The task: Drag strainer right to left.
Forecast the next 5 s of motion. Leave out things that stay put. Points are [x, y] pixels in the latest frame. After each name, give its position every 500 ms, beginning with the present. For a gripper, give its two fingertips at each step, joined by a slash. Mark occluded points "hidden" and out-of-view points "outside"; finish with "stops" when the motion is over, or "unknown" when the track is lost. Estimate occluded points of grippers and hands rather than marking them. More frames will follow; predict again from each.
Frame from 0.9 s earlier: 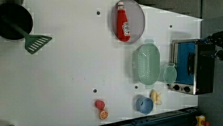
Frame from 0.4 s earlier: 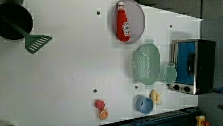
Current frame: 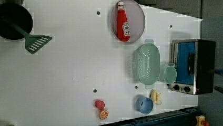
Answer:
green oval strainer: [147, 64] [147, 64] [147, 64] [147, 64] [146, 64] [140, 65] [133, 66] [123, 67] [114, 68] [106, 67] [97, 66]
black robot gripper: [209, 71]/[214, 88] [166, 61]/[171, 75] [150, 59]/[153, 73] [143, 59]/[144, 74] [138, 60]/[138, 76] [131, 60]/[132, 76] [124, 60]/[124, 77] [112, 61]/[112, 79] [103, 62]/[102, 80] [93, 60]/[93, 79] [83, 59]/[83, 77]

